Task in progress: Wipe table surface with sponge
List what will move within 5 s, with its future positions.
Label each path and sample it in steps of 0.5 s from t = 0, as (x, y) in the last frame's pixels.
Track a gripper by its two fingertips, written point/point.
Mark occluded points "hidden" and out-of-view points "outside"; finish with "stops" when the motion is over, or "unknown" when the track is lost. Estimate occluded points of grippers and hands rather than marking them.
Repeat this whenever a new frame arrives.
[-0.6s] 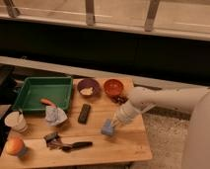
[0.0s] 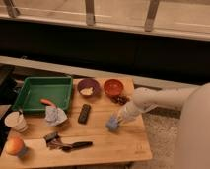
blue sponge: (112, 124) (105, 125) (98, 126) (108, 130) (111, 119) (104, 120) (101, 127) (114, 122) (105, 116) (96, 119) (108, 126)
robot's right gripper: (121, 121)/(122, 122) (113, 115)/(114, 116) (106, 122)/(107, 123) (116, 127)/(117, 128) (119, 117)/(120, 118) (106, 115)/(107, 116) (108, 124)/(109, 125) (121, 120)/(123, 121) (112, 114)/(113, 115) (101, 116)/(102, 117) (110, 123)/(111, 123)

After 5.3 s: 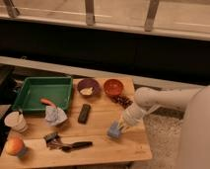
blue sponge: (114, 130) (114, 123) (110, 118) (106, 124) (114, 130) (115, 121) (105, 121) (105, 125) (116, 128) (106, 124) (94, 124)
robot's right gripper: (122, 128)/(123, 129) (127, 124)/(129, 125) (117, 115)/(118, 116) (113, 122)/(114, 122) (122, 128)/(123, 129) (123, 119)/(124, 120) (109, 116)/(110, 117) (111, 123)/(112, 124) (124, 126)/(125, 127) (116, 121)/(118, 122) (100, 120)/(101, 121)

